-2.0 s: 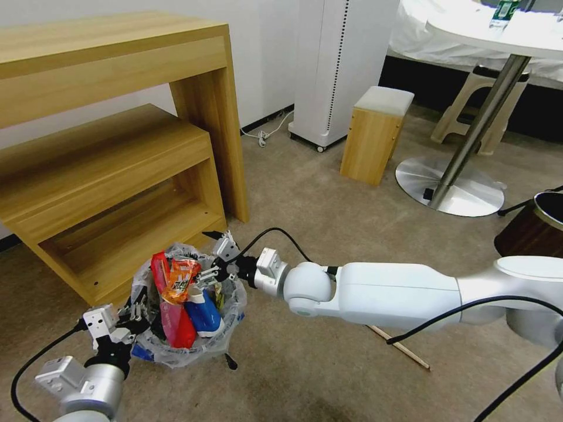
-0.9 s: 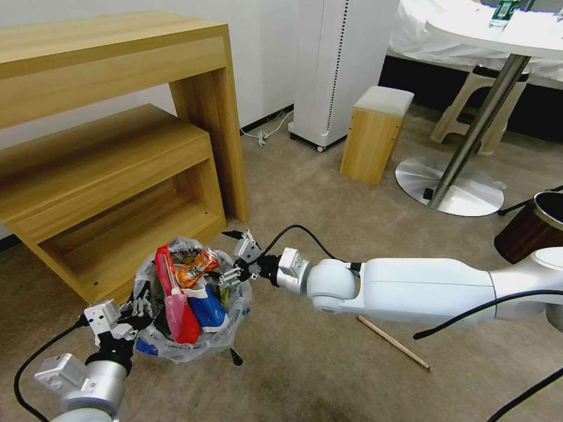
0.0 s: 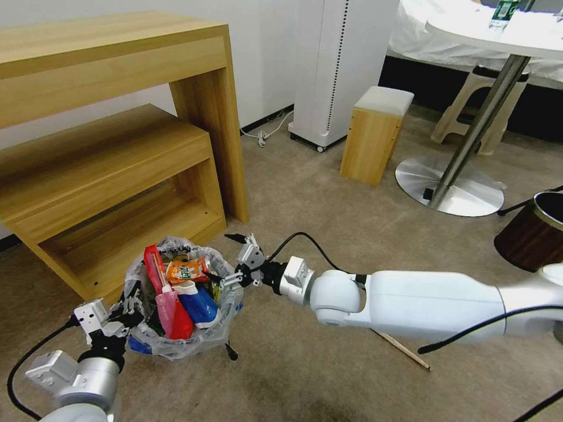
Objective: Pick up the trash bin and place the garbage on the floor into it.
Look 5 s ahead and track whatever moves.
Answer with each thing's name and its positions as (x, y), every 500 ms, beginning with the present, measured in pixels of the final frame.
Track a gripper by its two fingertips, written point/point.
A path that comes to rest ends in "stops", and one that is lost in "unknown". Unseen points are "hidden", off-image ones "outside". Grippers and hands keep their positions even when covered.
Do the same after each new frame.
robot's right gripper: (230, 234)/(206, 268) (314, 206)/(282, 220) (388, 245)/(354, 257) (413, 253)/(376, 263) (421, 301)/(394, 325) (429, 331)/(405, 354) (422, 343)/(401, 363) (428, 343)/(405, 363) (429, 349)/(408, 366) (426, 352)/(411, 365) (428, 359)/(417, 368)

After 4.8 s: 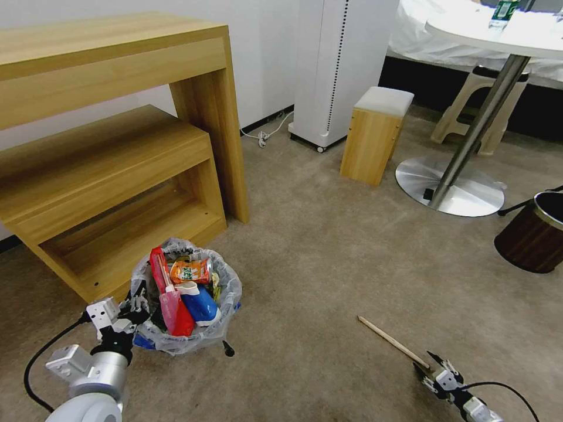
wooden stick: (393, 343) (393, 341) (385, 338) (341, 263) (292, 200) (218, 217) (172, 255) (178, 265) (202, 270) (241, 289) (253, 303)
robot's right gripper: (430, 355)/(416, 366) (420, 363)/(416, 366) (405, 361)/(405, 361) (366, 313)/(366, 314) (325, 229)/(325, 229) (237, 251)/(237, 252) (222, 282)/(222, 282) (224, 283)/(224, 284) (226, 286)/(226, 287) (228, 273)/(221, 295) (232, 260)/(219, 302)

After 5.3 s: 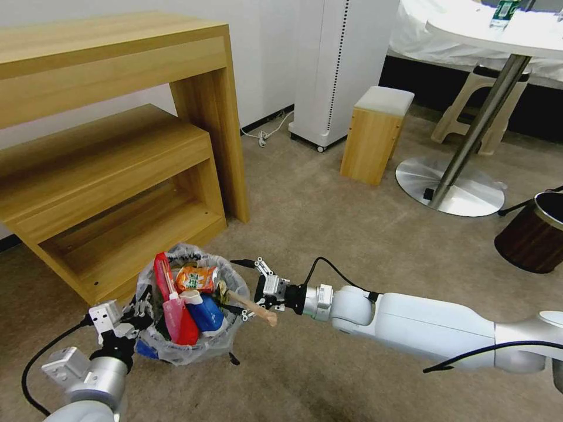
trash bin with plastic liner: (192, 305) (193, 312) (197, 319) (208, 325) (222, 324) (226, 323) (229, 323) (228, 327) (229, 332) (227, 336) (217, 337)
orange soda can: (198, 280) (199, 286) (203, 292) (214, 296) (229, 298) (233, 296) (235, 296) (234, 299) (235, 304) (233, 308) (223, 308)
wooden stick: (249, 305) (247, 305) (247, 304) (253, 303) (241, 292) (233, 294) (233, 297) (231, 303) (232, 308) (229, 314) (216, 316)
robot's left gripper: (151, 291)/(152, 290) (151, 296)/(153, 296) (156, 303)/(157, 302) (169, 306)/(170, 305) (184, 304)/(185, 304) (189, 301)/(190, 300) (192, 302)/(193, 302) (190, 307)/(191, 307) (191, 312)/(192, 311) (192, 313)/(193, 312) (182, 315)/(183, 315)
robot's right gripper: (235, 264)/(222, 306) (240, 262)/(227, 305) (242, 262)/(229, 305) (240, 260)/(227, 303) (226, 254)/(213, 296) (217, 260)/(205, 303) (221, 257)/(208, 299) (220, 256)/(207, 299) (219, 256)/(205, 300) (193, 252)/(176, 298) (182, 239)/(159, 288)

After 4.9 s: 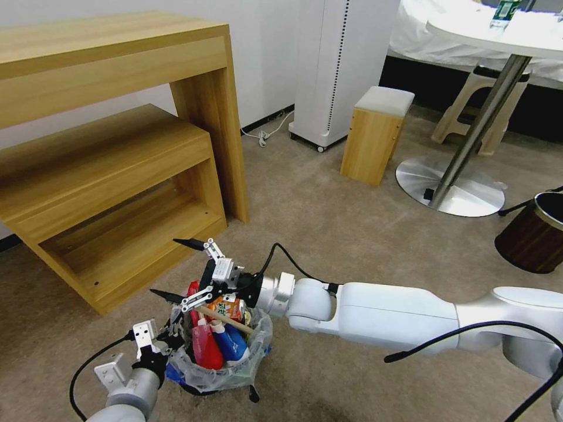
trash bin with plastic liner: (218, 338) (213, 333) (201, 325) (196, 319) stops
orange soda can: (224, 309) (219, 305) (206, 297) (195, 291) stops
wooden stick: (218, 316) (208, 314) (194, 305) (180, 300) stops
robot's left gripper: (183, 315)/(184, 314) (174, 314)/(175, 314) (162, 308)/(164, 307) (155, 311)/(156, 310) (139, 311)/(149, 308) (121, 311)/(153, 300) (96, 310)/(134, 297) (69, 301)/(111, 287) (66, 265)/(112, 253) (103, 276)/(152, 274) (103, 287)/(152, 286)
robot's right gripper: (178, 242)/(155, 292) (222, 203)/(195, 245) (319, 187)/(289, 217) (376, 202)/(342, 226) (378, 198)/(342, 219) (388, 198)/(351, 218) (387, 204)/(351, 219) (385, 197)/(348, 207) (421, 182)/(380, 187) (477, 205)/(429, 204) (477, 232)/(428, 230)

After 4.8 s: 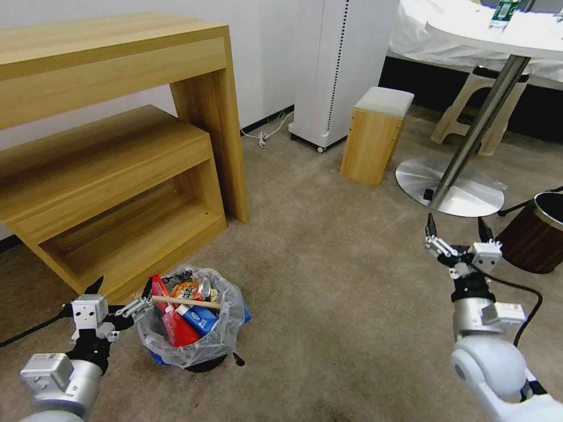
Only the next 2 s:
robot's right gripper: (480, 219)/(430, 216) (464, 245)/(417, 243) (448, 246)/(405, 244) stops

